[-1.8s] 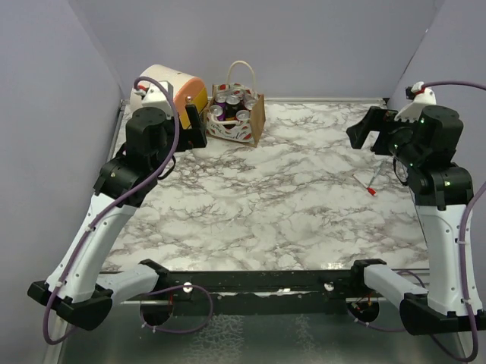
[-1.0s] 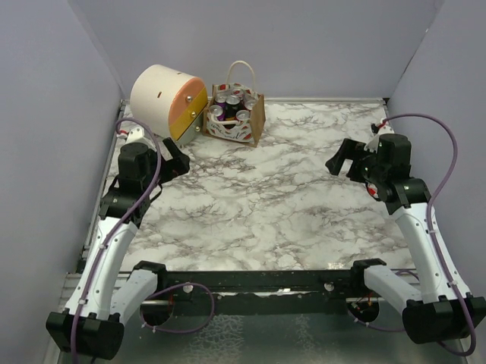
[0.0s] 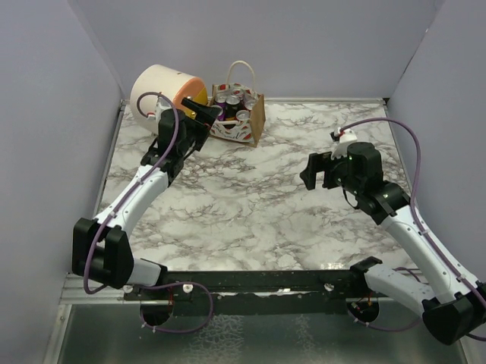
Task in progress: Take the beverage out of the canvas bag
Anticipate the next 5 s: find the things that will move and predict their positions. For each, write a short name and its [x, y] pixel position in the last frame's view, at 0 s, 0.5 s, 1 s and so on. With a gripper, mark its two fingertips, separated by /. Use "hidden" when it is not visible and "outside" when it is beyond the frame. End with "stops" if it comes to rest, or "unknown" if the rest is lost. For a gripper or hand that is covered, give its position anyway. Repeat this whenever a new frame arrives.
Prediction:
canvas bag with handles: [235, 119] [235, 119] [235, 121] [235, 123] [230, 144] [222, 173] [218, 187] [218, 188] [224, 195] [237, 204] [241, 206]
black and yellow can: [233, 111] [233, 111] [232, 114] [231, 117] [225, 138] [217, 167] [212, 182] [211, 183] [215, 189] [229, 199] [233, 201]
red cola can: [242, 124] [242, 124] [241, 126] [241, 128] [235, 150] [227, 180] [222, 196] [221, 197] [223, 205] [232, 215] [235, 217]
silver-blue can with red tab: [237, 102] [237, 102] [237, 104] [236, 106] [232, 126] [227, 156] [223, 171] [222, 172] [230, 184] [246, 199] [251, 202]
purple can: [217, 119] hidden hidden [216, 124] [210, 144] [200, 171] [195, 184] [194, 185] [201, 185] [219, 188] [223, 189]
purple can: [221, 105] hidden hidden [220, 111] [216, 131] [209, 157] [206, 169] [205, 171] [217, 176] [239, 186] [245, 188]
silver can: [250, 113] [250, 113] [249, 115] [248, 117] [244, 138] [239, 168] [235, 183] [235, 184] [241, 197] [252, 214] [254, 217]
robot's left gripper: [207, 130]/[218, 108] [216, 125]/[225, 99] [218, 133]/[222, 120] [219, 137]/[219, 136] [220, 161]/[221, 160] [202, 193]/[203, 192] [194, 202]/[194, 201] [187, 189]/[188, 188] [184, 187]/[185, 186] [200, 176]/[201, 175] [205, 177]/[206, 176]
robot's right gripper: [302, 173]/[329, 167] [307, 170]/[335, 164] [308, 169]/[337, 164] [305, 170]/[333, 166] [290, 172]/[315, 169] [277, 181]/[299, 186] [243, 177]/[262, 177] [221, 143]/[232, 141] [244, 168]/[245, 168] [272, 200]/[273, 200] [274, 189]/[280, 185]

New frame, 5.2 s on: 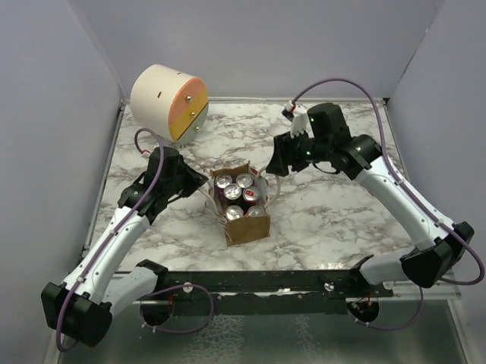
black and yellow can: [233, 201] [233, 201] [233, 201] hidden hidden [244, 171] [289, 127] hidden [298, 168] [300, 167] [303, 166]
robot's left gripper: [205, 179]/[207, 178] [203, 190]/[204, 188] [203, 190]/[204, 189] [203, 191]/[204, 190] [203, 192]/[204, 191] [204, 193]/[204, 192] [205, 195]/[206, 193] [207, 194]/[208, 193] [209, 194]/[210, 193] [212, 192]/[213, 191] [214, 194]/[215, 192]
robot's right gripper: [267, 170]/[280, 163] [227, 189]/[243, 173] [224, 202]/[240, 187] [225, 203]/[239, 190] [225, 201]/[237, 189] [234, 178]/[248, 165] [283, 134]/[304, 123] [303, 140]/[322, 134] [293, 165]/[309, 162] [295, 160]/[312, 160] [299, 160]/[315, 161]

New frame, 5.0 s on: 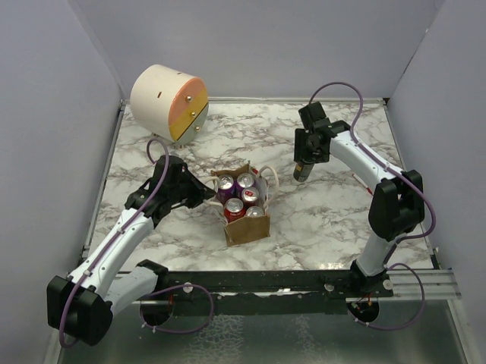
robot's left gripper: [214, 193]/[215, 192] [214, 193]/[215, 192] [213, 192]/[214, 191] [211, 192]/[212, 191] [210, 193]/[211, 192] [208, 197]/[209, 196] [207, 200]/[208, 199] [207, 201]/[208, 200] stops
robot's right gripper: [299, 160]/[315, 161] [293, 159]/[318, 160] [295, 154]/[321, 155] [245, 162]/[267, 151] [224, 215]/[237, 197] [228, 215]/[239, 198] [226, 216]/[238, 198] [227, 220]/[239, 202] [226, 223]/[238, 206] [226, 222]/[237, 207] [225, 208]/[237, 192]

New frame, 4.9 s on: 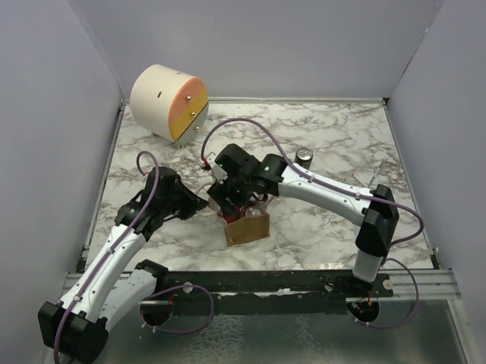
red cola can: [232, 212] [229, 193] [271, 163] hidden hidden [334, 187] [332, 181] [328, 173] stops
robot's left gripper: [206, 204]/[207, 202] [207, 203]/[208, 202] [209, 201]/[210, 200] [212, 199]/[213, 198] [214, 198]/[215, 197] [218, 200]/[219, 199] [219, 204]/[220, 203] [218, 203]/[219, 203] [216, 205]/[217, 204] stops
robot's right gripper: [224, 212]/[236, 197] [228, 190]/[242, 174] [272, 129]/[297, 117] [299, 163]/[323, 158] [313, 186]/[334, 187] [324, 179]/[343, 185] [328, 170]/[345, 176] [321, 165]/[339, 169] [318, 161]/[343, 167] [319, 188]/[342, 196] [293, 181]/[311, 189]

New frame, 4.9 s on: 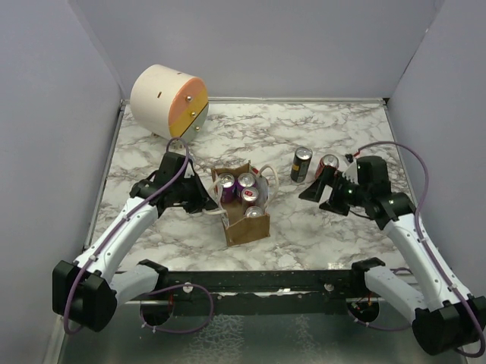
silver-blue can with red tab: [251, 202] [251, 202] [251, 202] [251, 202] hidden hidden [238, 189] [254, 179] [310, 163] hidden [308, 191]
robot's right gripper: [300, 195]/[319, 205] [256, 149]/[275, 143] [223, 189]/[246, 174] [235, 197]/[260, 183] [235, 207]/[259, 196] [242, 207]/[255, 201] [233, 196]/[248, 190] [246, 175]/[262, 172] [310, 164]/[327, 164] [314, 209]/[331, 210] [302, 188]/[318, 189]

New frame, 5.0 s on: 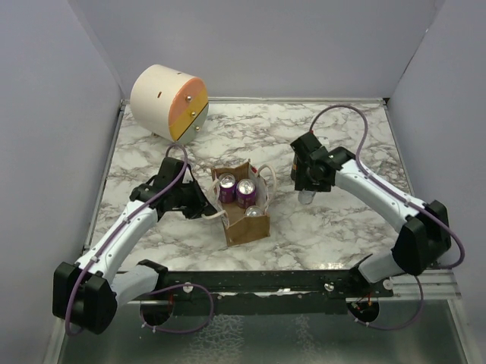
silver-blue can with red tab: [308, 191] [301, 193] stops
robot's right gripper: [302, 188]/[318, 189] [292, 190]/[307, 190] [292, 191]/[307, 191] [288, 187]/[314, 189] [293, 208]/[317, 209] [259, 163]/[279, 162] [229, 185]/[249, 173] [238, 193]/[257, 177] [237, 197]/[255, 181] [235, 199]/[253, 184] [239, 199]/[256, 186]

